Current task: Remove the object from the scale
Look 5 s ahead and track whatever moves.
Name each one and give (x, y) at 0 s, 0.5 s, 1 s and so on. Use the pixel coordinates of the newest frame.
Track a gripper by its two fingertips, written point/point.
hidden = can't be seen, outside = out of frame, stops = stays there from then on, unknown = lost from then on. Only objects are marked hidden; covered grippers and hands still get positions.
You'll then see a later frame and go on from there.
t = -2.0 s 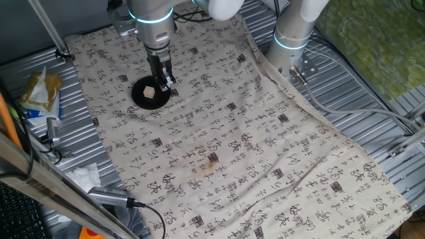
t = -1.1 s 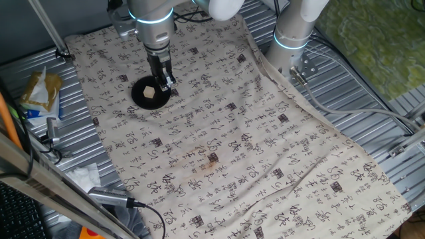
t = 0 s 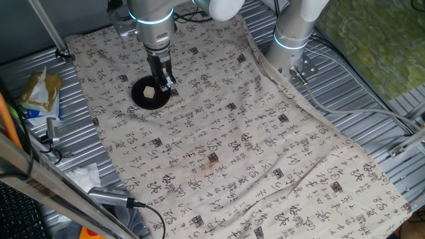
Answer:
gripper: (164, 89)/(164, 89) (164, 89)/(164, 89) (164, 89)/(164, 89) (164, 89)/(164, 89) (164, 89)/(164, 89) (163, 88)/(163, 88) (156, 90)/(156, 90) (150, 94)/(150, 94) (144, 92)/(144, 92) (141, 90)/(141, 90) (141, 93)/(141, 93)

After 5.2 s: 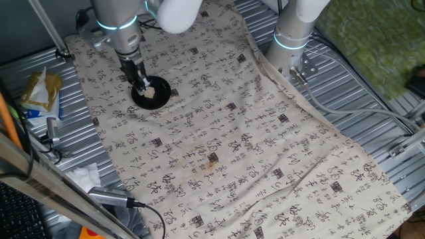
gripper: (142, 94)/(142, 94) (142, 90)/(142, 90) (146, 90)/(143, 87) (151, 92)/(144, 88) (155, 94)/(141, 84) (155, 94)/(140, 83) (155, 95)/(140, 84) (156, 96)/(139, 87) (160, 99)/(143, 90) stops

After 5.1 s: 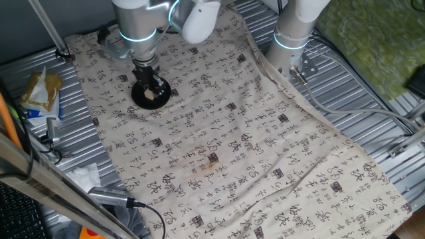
wooden cube: (150, 94) (152, 101) (153, 108) (155, 117) (160, 125) (162, 130) (163, 130) (164, 129) (169, 133) (188, 156) (194, 166)
gripper: (155, 97)/(147, 92) (151, 97)/(146, 93) (151, 102)/(147, 98) (157, 120)/(153, 114) (162, 132)/(159, 126) (162, 131)/(159, 126) (163, 131)/(158, 125) (163, 131)/(158, 126) (167, 134)/(162, 130) (185, 156)/(180, 150) (198, 176)/(194, 170)

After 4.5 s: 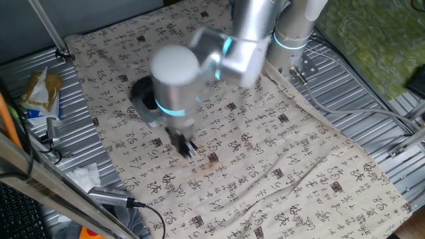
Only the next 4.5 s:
wooden cube: (188, 156) (194, 166) (198, 174) (197, 177) (196, 177) stops
gripper: (185, 156)/(180, 150) (198, 176)/(194, 170) (197, 176)/(193, 170) (197, 178)/(193, 172) (197, 179)/(192, 173) (197, 180)/(191, 172) (199, 179)/(187, 162) (195, 169)/(186, 156) (190, 160)/(189, 158) (190, 159)/(190, 159)

